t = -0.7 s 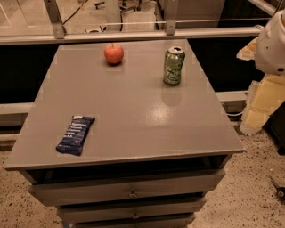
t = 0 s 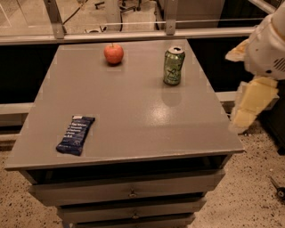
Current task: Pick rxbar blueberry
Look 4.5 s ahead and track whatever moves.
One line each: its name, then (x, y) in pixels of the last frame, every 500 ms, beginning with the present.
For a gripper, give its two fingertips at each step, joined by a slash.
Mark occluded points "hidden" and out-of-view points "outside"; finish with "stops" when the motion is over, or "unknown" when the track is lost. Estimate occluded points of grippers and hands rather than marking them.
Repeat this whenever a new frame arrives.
blue rxbar snack bar: (76, 135) (76, 135) (76, 135) (76, 135) (76, 135) (76, 135) (76, 135) (73, 134) (75, 130) (82, 114)
robot gripper: (227, 57)/(234, 131) (175, 62)/(185, 130) (135, 70)/(147, 136) (106, 81)/(119, 145) (91, 96)/(98, 158) (85, 102)/(84, 160) (78, 109)/(72, 158) (74, 116)/(67, 147) (74, 115)/(69, 141) (82, 99)/(76, 124)

